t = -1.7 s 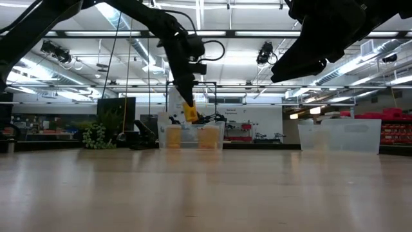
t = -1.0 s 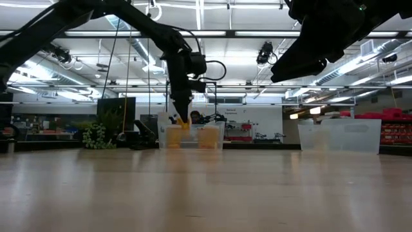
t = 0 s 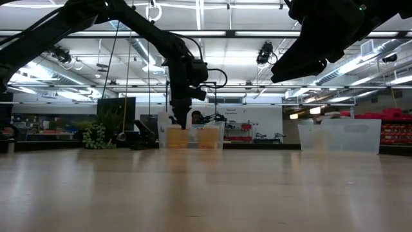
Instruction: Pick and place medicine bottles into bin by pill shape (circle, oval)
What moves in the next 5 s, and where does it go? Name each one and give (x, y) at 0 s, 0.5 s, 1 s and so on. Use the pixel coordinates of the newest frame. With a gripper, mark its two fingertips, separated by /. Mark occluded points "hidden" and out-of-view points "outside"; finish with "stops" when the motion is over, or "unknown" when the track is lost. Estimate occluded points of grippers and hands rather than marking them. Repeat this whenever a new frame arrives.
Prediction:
robot's left gripper: (181, 126)/(182, 129) (181, 111)/(182, 114) (167, 89)/(163, 87) (168, 71)/(162, 68) (115, 70)/(99, 69) (51, 82)/(21, 80) (17, 78)/outside outside (43, 119)/outside (62, 126)/outside (32, 138)/outside
robot's right gripper: (272, 74)/(272, 82) (272, 74)/(272, 82) (274, 60)/(272, 69) (290, 52)/(284, 61) (292, 51)/(283, 57) (291, 48)/(282, 55) (288, 46)/(280, 52) stops

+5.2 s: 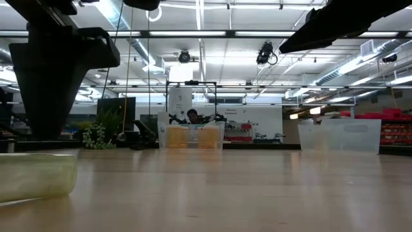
pale yellow medicine bottle: (32, 177) (32, 178) (54, 171) (77, 166) (92, 165) (92, 166) (89, 166) (86, 166) (104, 164) (117, 125) (122, 102)
robot's left gripper: (48, 135)/outside (52, 169)/outside (81, 157)/outside (95, 152)/(46, 163) (118, 144)/(73, 151) (122, 140)/(78, 143) (112, 142)/(71, 141) (114, 161)/(62, 165) (103, 174)/(73, 178) (115, 130)/(95, 129) (113, 101)/(101, 98)
robot's right gripper: (288, 46)/(280, 52) (288, 46)/(280, 53) (288, 46)/(280, 53) (288, 46)/(280, 53) (289, 46)/(280, 53) (289, 47)/(280, 54) (288, 48)/(280, 54) (286, 50)/(279, 56) (286, 49)/(279, 56) (286, 59)/(278, 64) (292, 72)/(284, 73)

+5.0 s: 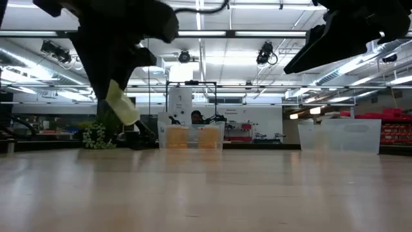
pale yellow medicine bottle: (122, 102) (96, 124) (81, 138) (84, 138) (86, 139) (86, 139) (86, 139) (91, 139) (102, 142) (115, 149) (125, 154)
robot's left gripper: (113, 101)/(101, 98) (85, 114)/(70, 114) (81, 126)/(64, 127) (86, 127)/(61, 129) (91, 115)/(62, 117) (73, 114)/(47, 116) (55, 146)/(34, 152) (56, 145)/(39, 149) (92, 142)/(74, 148) (127, 153)/(110, 163) (123, 159)/(112, 165)
robot's right gripper: (292, 72)/(284, 73) (294, 76)/(287, 76) (294, 76)/(287, 76) (294, 75)/(287, 76) (294, 75)/(287, 76) (294, 75)/(287, 76) (290, 70)/(284, 72) (287, 62)/(280, 67) (287, 63)/(281, 67) (287, 62)/(280, 66) (283, 56)/(277, 62)

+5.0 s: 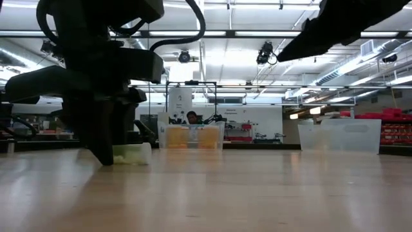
pale yellow medicine bottle: (125, 154) (175, 127) (240, 80) (257, 61) (266, 49) (266, 46) (266, 48) (277, 59) (287, 83) (299, 104) (311, 115)
robot's left gripper: (123, 159)/(112, 165) (170, 133)/(164, 136) (233, 90)/(234, 91) (253, 76)/(256, 76) (260, 59)/(264, 58) (261, 57)/(265, 56) (261, 57)/(265, 56) (254, 68)/(260, 69) (229, 107)/(230, 113) (228, 109)/(226, 116) (226, 112)/(226, 118)
robot's right gripper: (283, 56)/(277, 62) (283, 34)/(273, 47) (274, 26)/(266, 39) (271, 33)/(265, 40) (269, 33)/(263, 40) (265, 37)/(262, 42) (261, 42)/(259, 46) (265, 49)/(262, 52) (283, 80)/(284, 79) (299, 106)/(303, 105) (313, 111)/(319, 110)

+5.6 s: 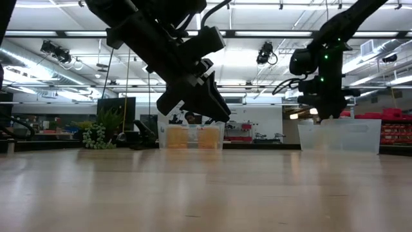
pale yellow medicine bottle: (326, 129) (327, 134) (328, 137) stops
robot's left gripper: (227, 114)/(226, 119) (227, 114)/(226, 119) (227, 114)/(226, 119) (227, 114)/(226, 119) (225, 109)/(223, 113) (203, 104)/(198, 107) (134, 83)/(124, 79) outside outside outside outside
robot's right gripper: (325, 126)/(332, 124) (324, 132)/(331, 130) (326, 136)/(334, 134) (324, 136)/(335, 135) (316, 124)/(329, 122) (292, 92)/(301, 94) (286, 75)/(291, 78) (287, 71)/(290, 73) stops

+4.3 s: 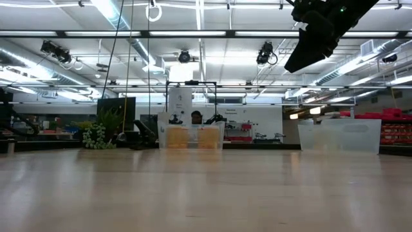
pale yellow medicine bottle: hidden hidden hidden hidden hidden hidden (214, 132) (228, 136) (229, 140) stops
robot's left gripper: outside outside outside outside (131, 91)/(116, 85) (197, 118)/(192, 119) (220, 125)/(217, 127) (235, 133)/(235, 133) (234, 137)/(234, 139) (221, 117)/(218, 116) (175, 96)/(166, 94)
robot's right gripper: (285, 70)/(289, 72) (285, 70)/(289, 72) (285, 70)/(289, 72) (284, 69)/(289, 72) (282, 67)/(287, 70) (281, 66)/(287, 70) (281, 65)/(287, 70) (281, 65)/(287, 69) (281, 65)/(287, 69) (273, 65)/(276, 69) (252, 80)/(252, 86)

